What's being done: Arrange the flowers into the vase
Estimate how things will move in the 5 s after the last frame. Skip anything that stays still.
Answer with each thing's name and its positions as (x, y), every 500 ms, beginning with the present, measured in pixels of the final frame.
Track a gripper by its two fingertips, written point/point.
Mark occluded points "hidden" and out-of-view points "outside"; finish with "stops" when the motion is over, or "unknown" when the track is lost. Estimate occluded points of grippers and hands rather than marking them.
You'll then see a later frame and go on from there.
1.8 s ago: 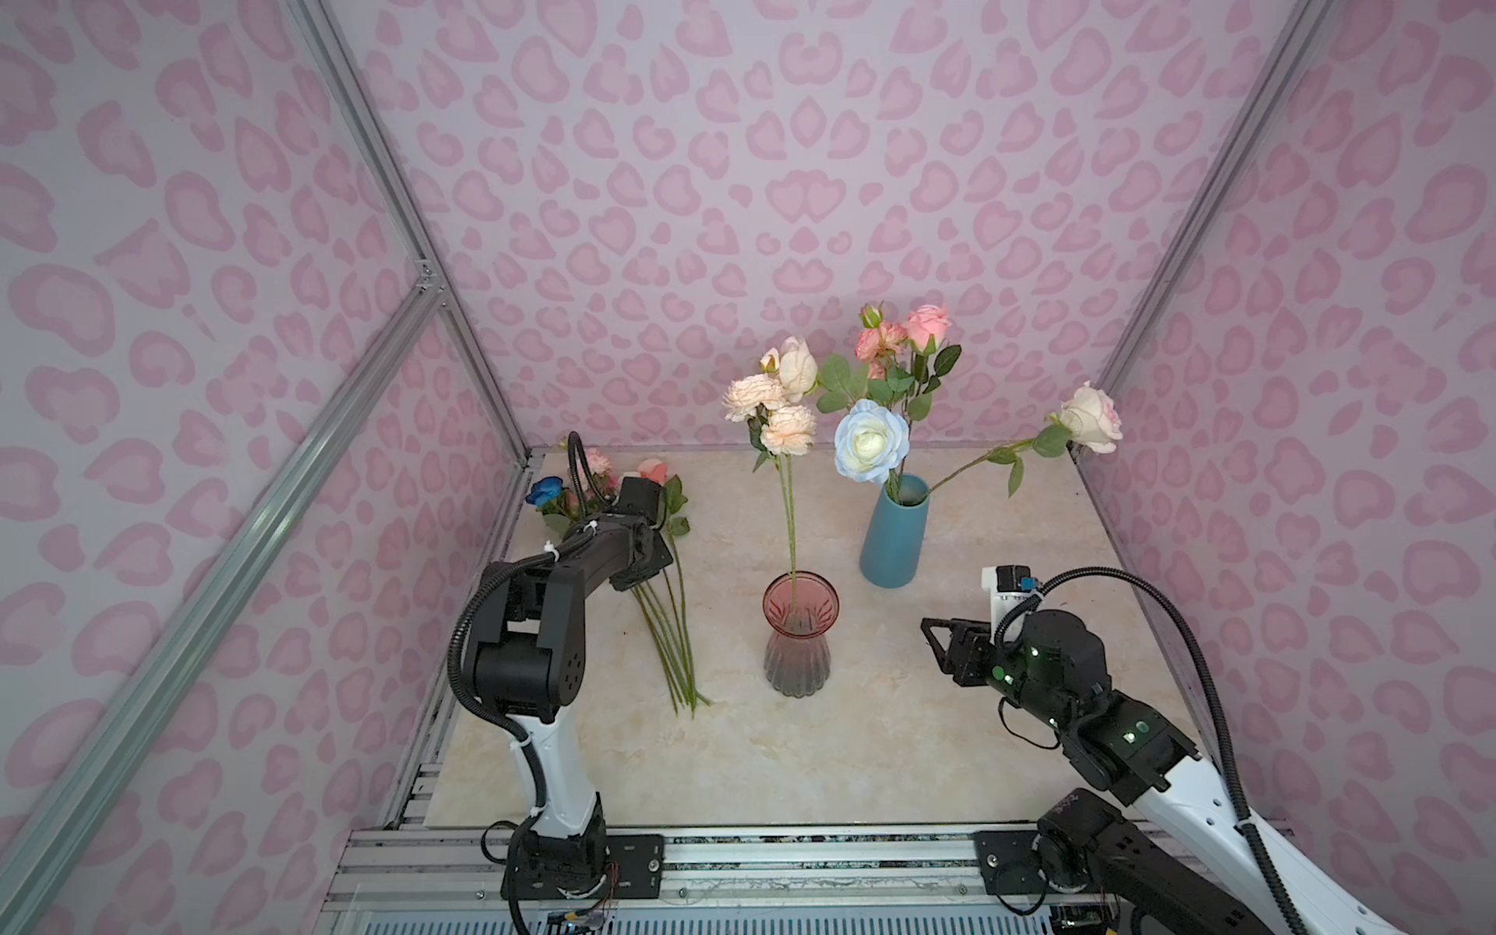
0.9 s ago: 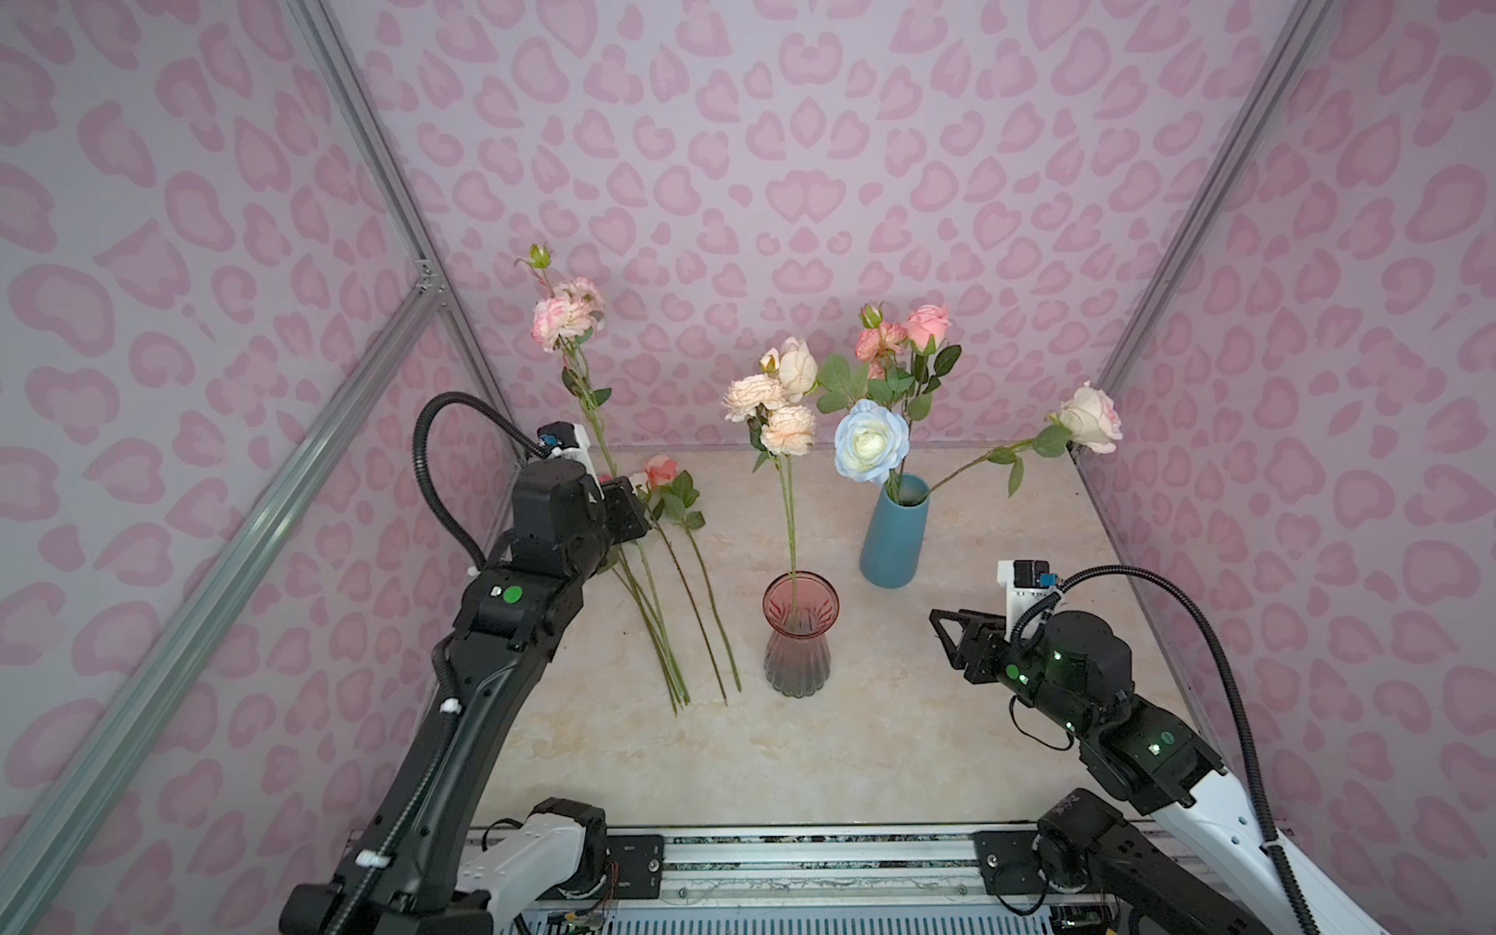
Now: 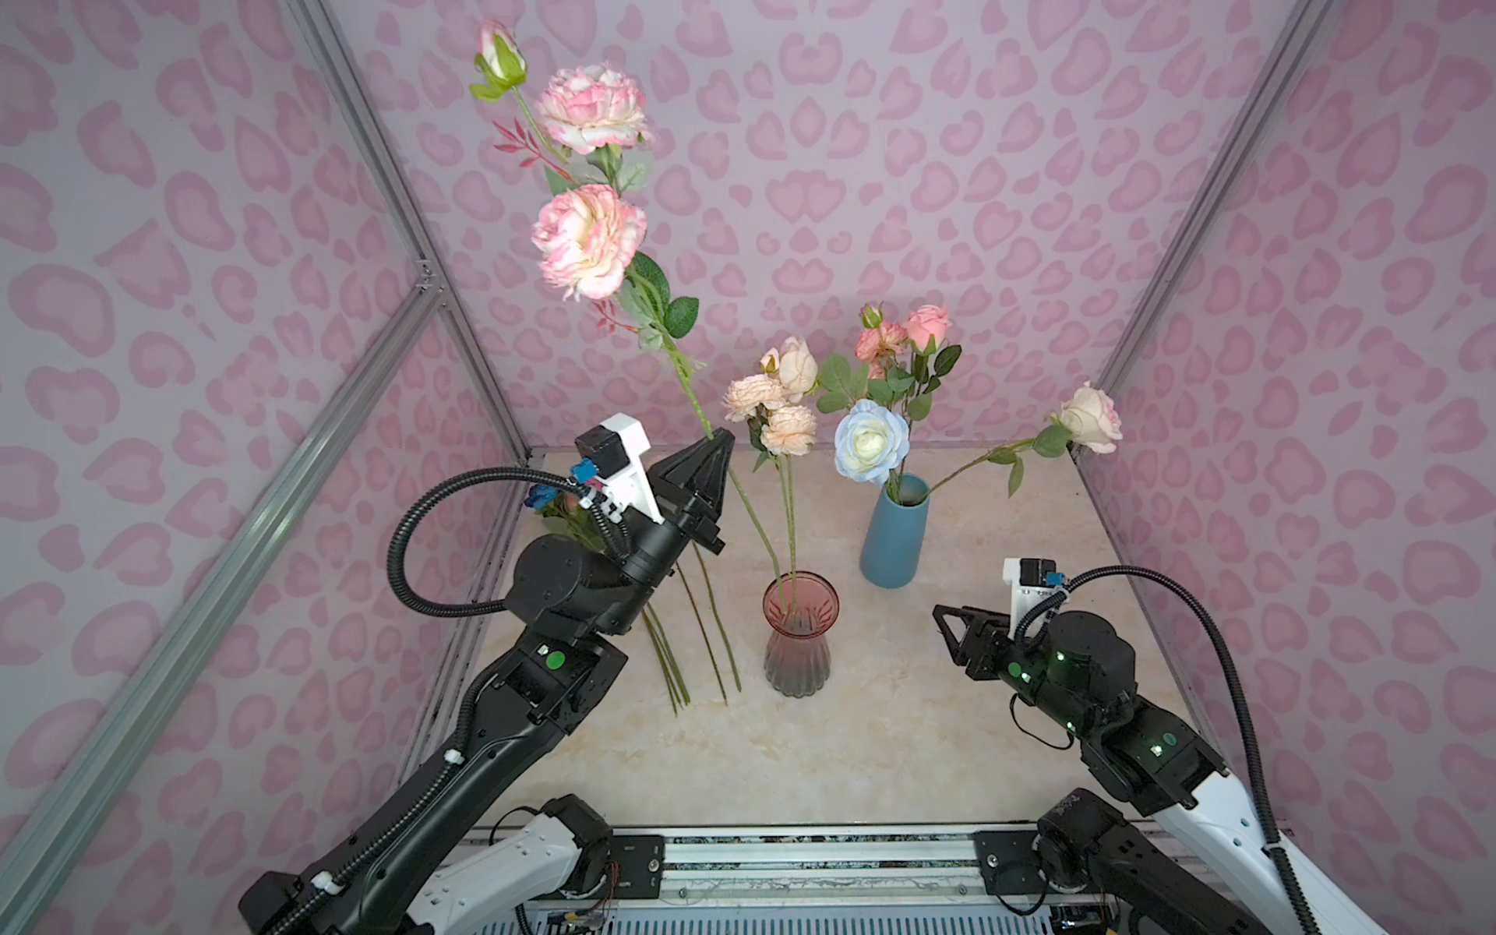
light pink multi-bloom flower spray: (636, 285) (683, 346) (729, 407) (757, 444) stops
hot pink rose with dark leaves: (627, 561) (627, 561) (627, 561) (627, 561) (627, 561) (627, 561) (625, 561) (624, 554) (645, 502) (680, 423) (715, 345)
robot's left gripper: (728, 434)/(731, 435) (781, 477)/(784, 478) (777, 499)/(804, 510) (730, 537)/(761, 550) (600, 587)/(626, 573) (614, 566)/(628, 557) (623, 565)/(624, 565) (619, 545)/(620, 544) (612, 511)/(613, 510) (602, 478)/(603, 478) (705, 430)/(706, 431)

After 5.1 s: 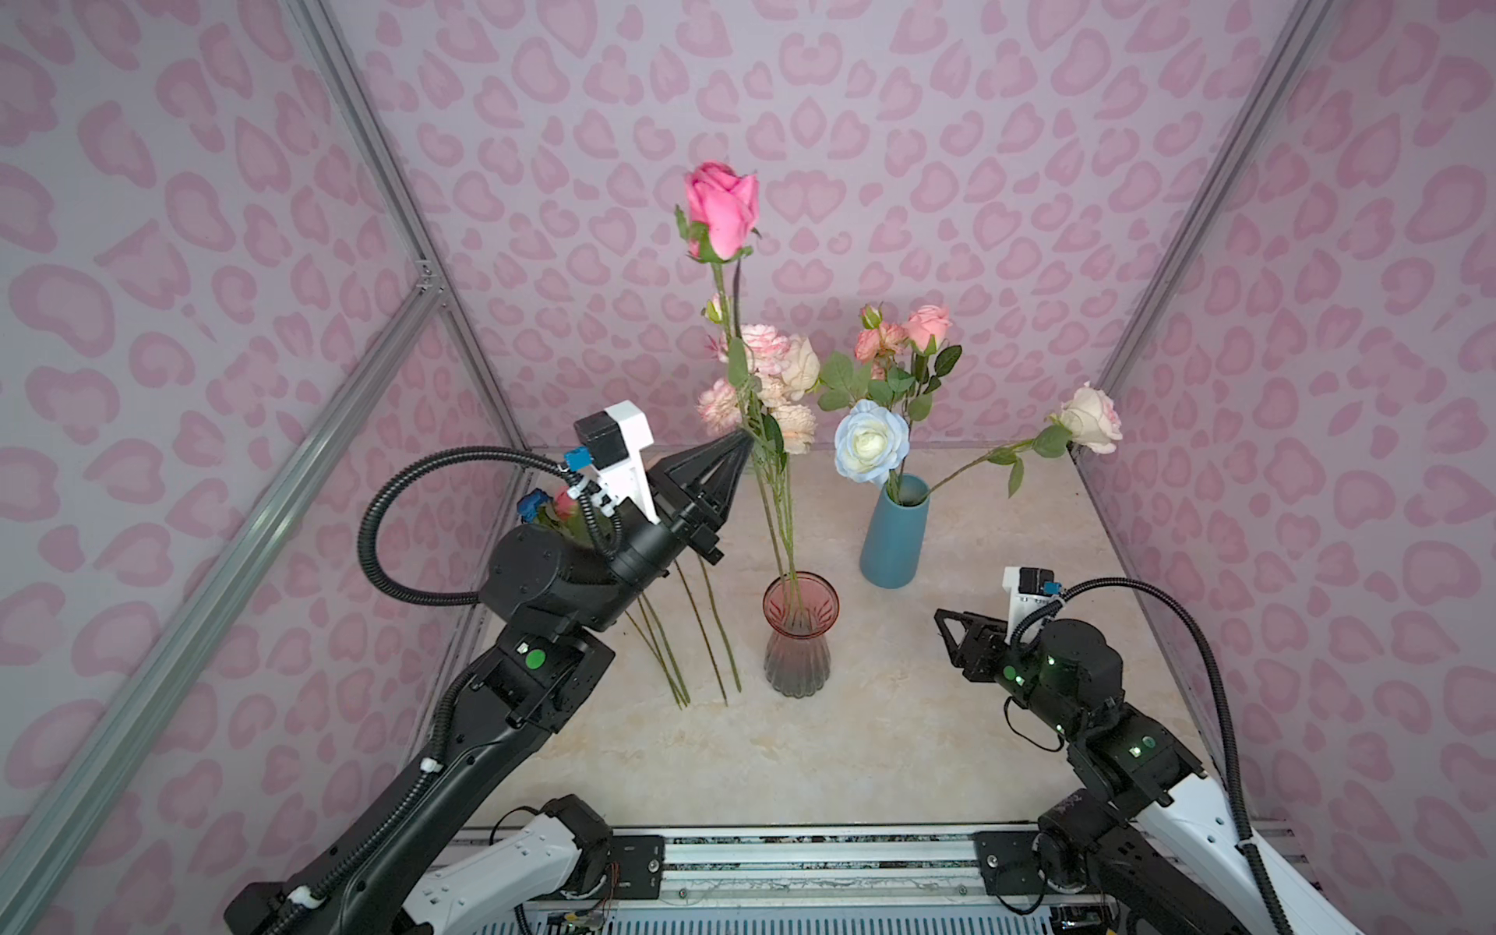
hot pink rose with dark leaves: (739, 339) (794, 397) (767, 428) (708, 538) stops
dark blue rose: (584, 563) (584, 563) (584, 563) (584, 563) (584, 563) (584, 563) (584, 563) (567, 524) (529, 440) (491, 356) (601, 324)
robot's left gripper: (746, 434)/(747, 435) (798, 456)/(800, 457) (772, 485)/(812, 503) (775, 525)/(816, 550) (715, 499)/(756, 526) (494, 565)/(533, 543) (579, 604)/(604, 582) (612, 601)/(622, 591) (605, 574)/(606, 572) (592, 490)/(594, 489) (639, 476)/(641, 477)

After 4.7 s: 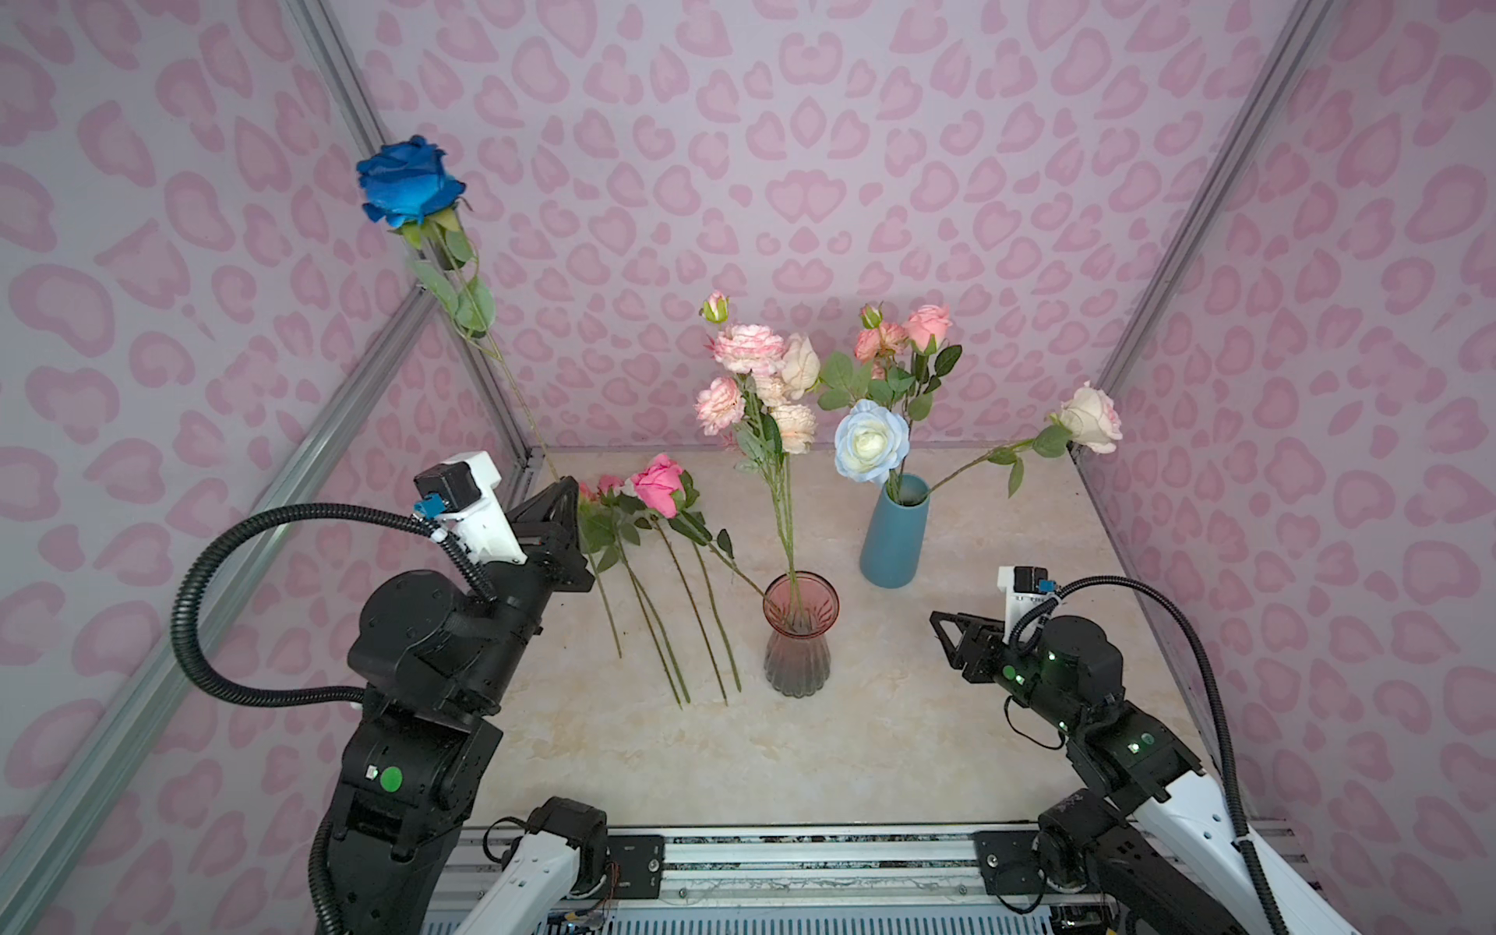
dark blue rose: (477, 323) (683, 325) (852, 324) (836, 402) (818, 454) stops
robot's left gripper: (574, 479)/(576, 479) (722, 468)/(724, 469) (843, 473)/(844, 474) (841, 505)/(844, 506) (802, 513)/(836, 526) (722, 474)/(761, 485) (574, 602)/(594, 589) (633, 600)/(649, 588) (648, 594)/(660, 586) (640, 593)/(653, 585) (646, 608)/(651, 605)
robot's right gripper: (932, 616)/(955, 618) (932, 609)/(954, 612) (933, 604)/(955, 607) (930, 612)/(953, 615) (929, 612)/(951, 615) (927, 609)/(950, 611) (924, 620)/(946, 623) (886, 655)/(910, 656) stops

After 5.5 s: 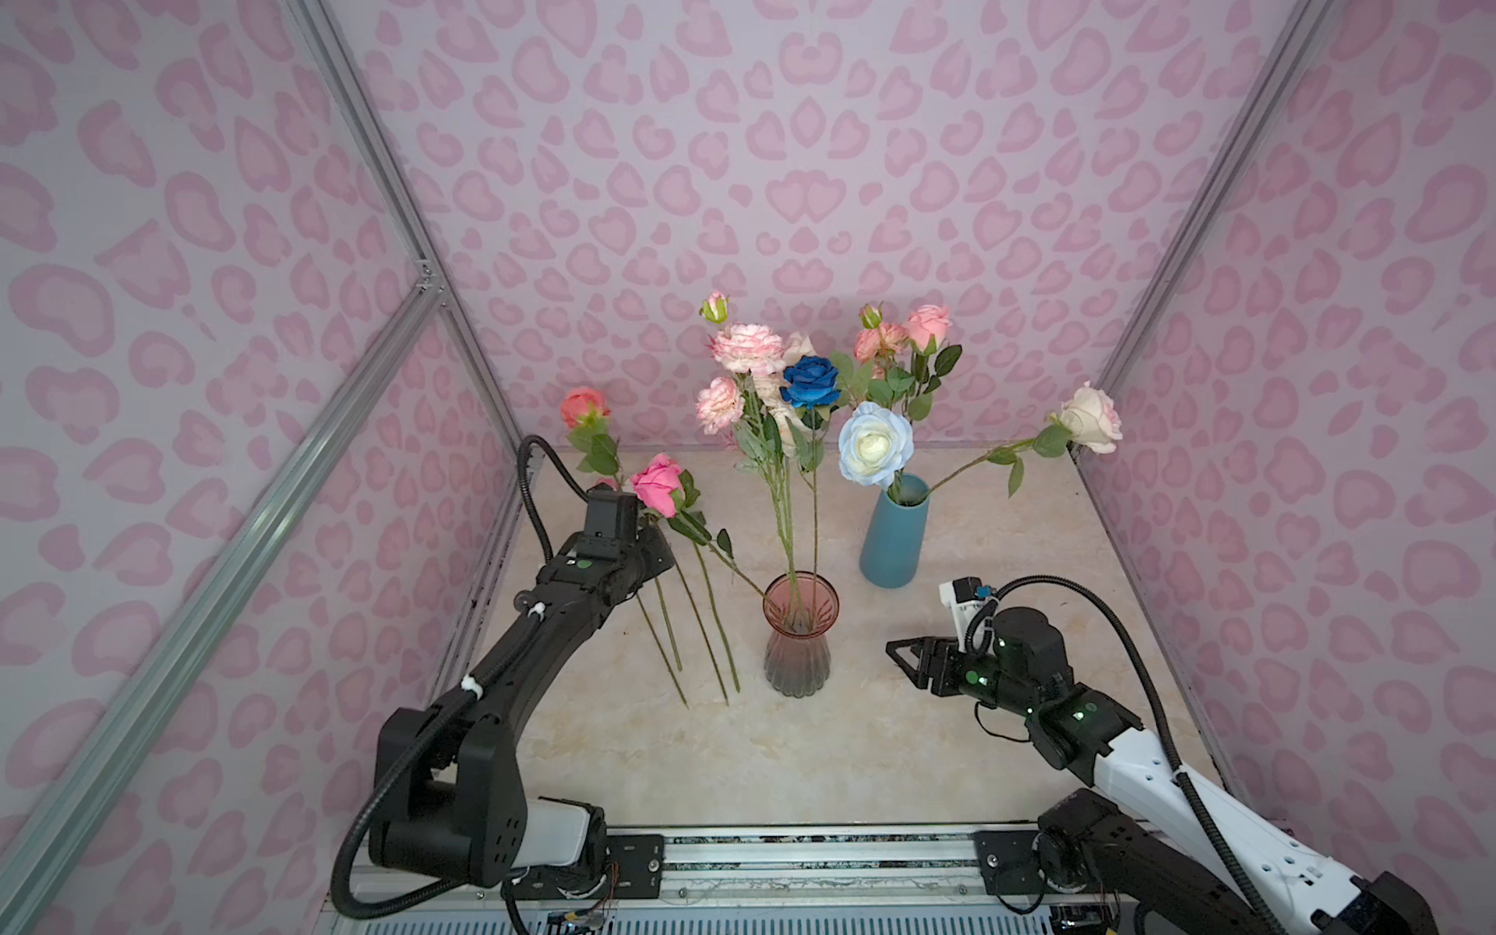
coral red rose: (619, 500) (498, 386) (595, 297) (794, 318) (843, 389) (828, 426) (813, 464) (804, 486) stops
pink rosebud with light leaves: (622, 561) (622, 561) (622, 561) (622, 561) (622, 561) (622, 561) (622, 561) (622, 561) (622, 561) (620, 560) (597, 539)
robot's left gripper: (651, 554)/(653, 552) (589, 507)/(592, 507) (673, 474)/(676, 475) (833, 493)/(836, 495) (835, 521)/(838, 523) (811, 528)/(834, 538) (738, 475)/(771, 484) (530, 588)/(560, 572) (588, 611)/(610, 595) (626, 568)/(633, 564) (606, 544)/(607, 543)

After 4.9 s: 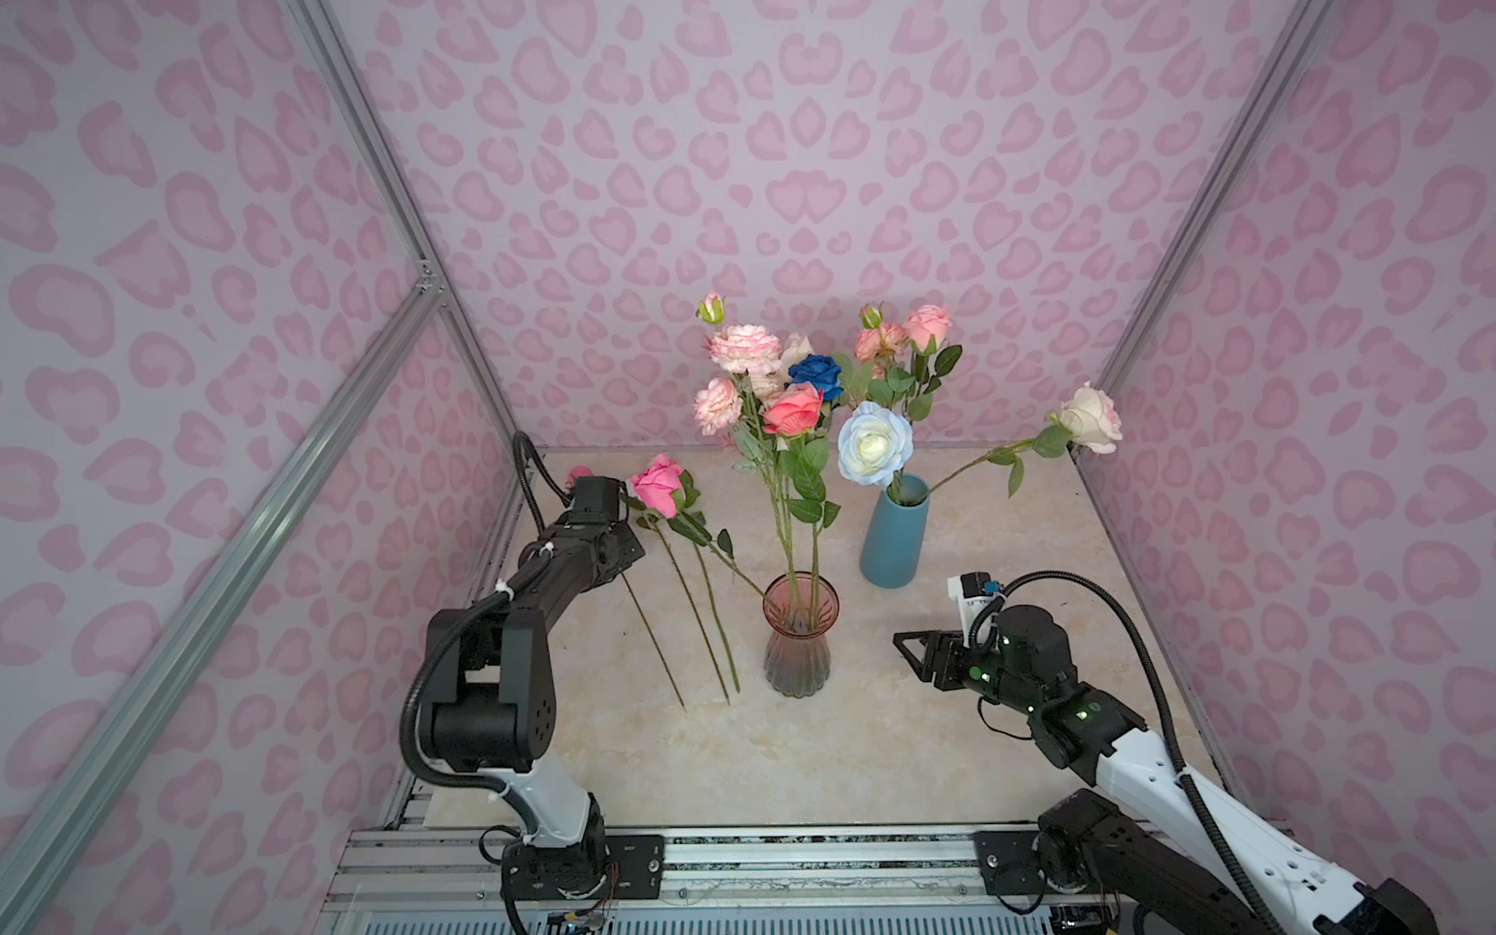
pink rosebud with light leaves: (612, 554) (535, 479) (537, 413) (708, 371) (790, 403) (817, 478) (816, 505) stops
robot's left gripper: (615, 558)/(617, 557) (575, 515)/(578, 514) (575, 494)/(577, 495) (703, 459)/(705, 460) (802, 435)/(804, 436) (815, 473)/(838, 484) (752, 477)/(787, 492) (567, 558)/(604, 547) (637, 574)/(658, 559) (696, 569)/(712, 560) (706, 593)/(716, 590)

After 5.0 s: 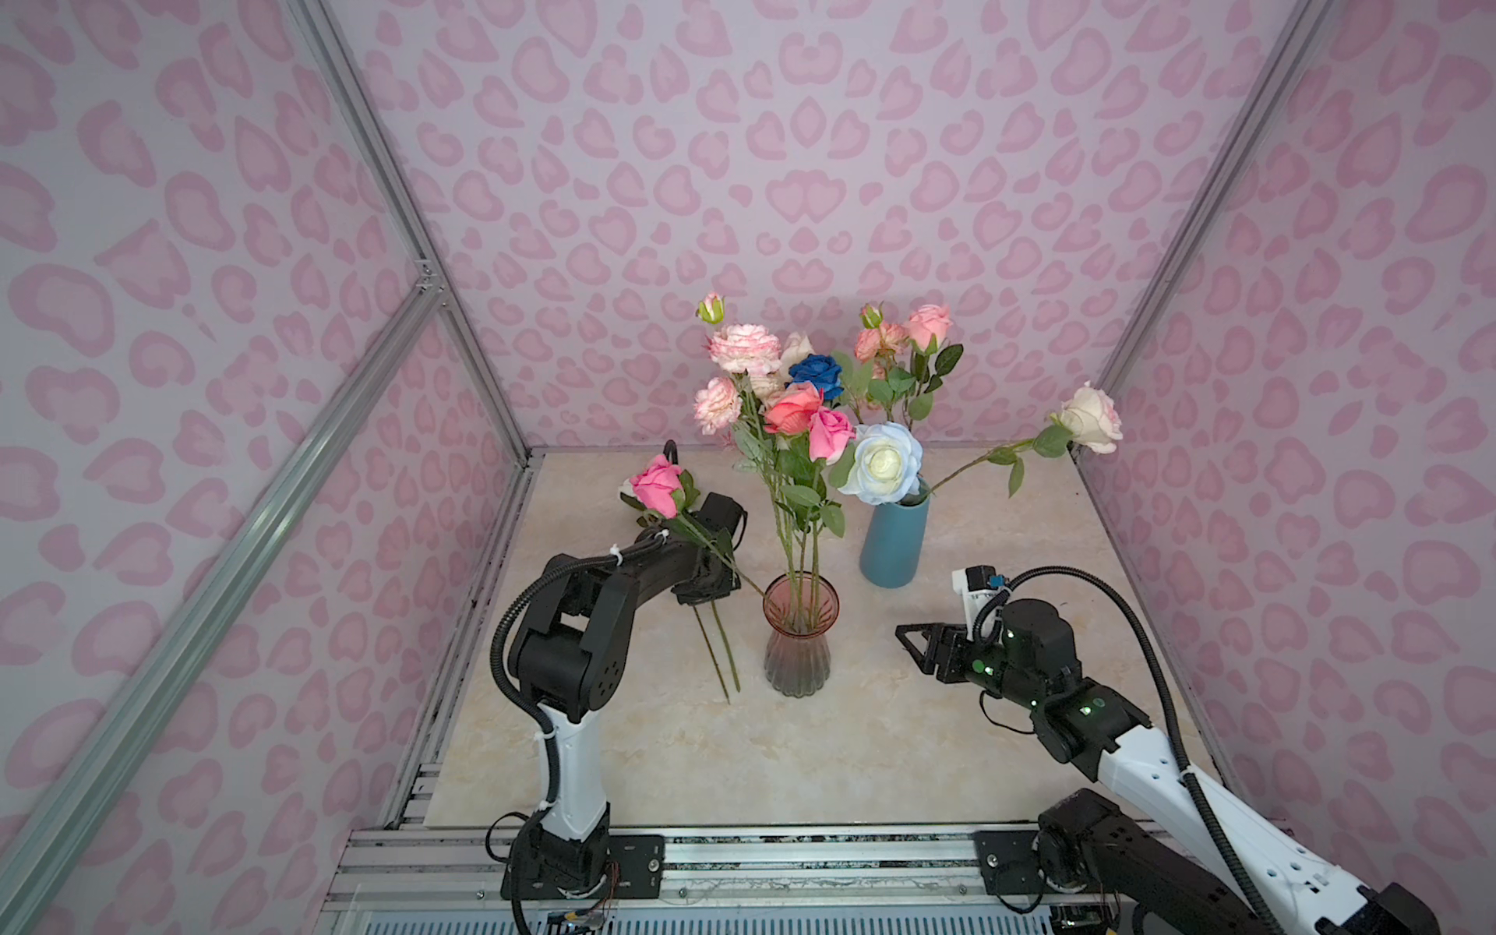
peach rose: (694, 542) (691, 544) (685, 552) (682, 566) (682, 566) (680, 566) (666, 556) (589, 500) (563, 430) (683, 370) (741, 334)
robot's left gripper: (706, 593)/(716, 590) (701, 593)/(702, 593) (675, 549)/(677, 549) (650, 561)/(658, 558) (670, 551)/(684, 548) (674, 556)/(678, 556) (668, 542)/(669, 542) (593, 508)/(595, 507) (559, 469)/(561, 469) (720, 424)/(722, 425) (765, 379)/(767, 380)

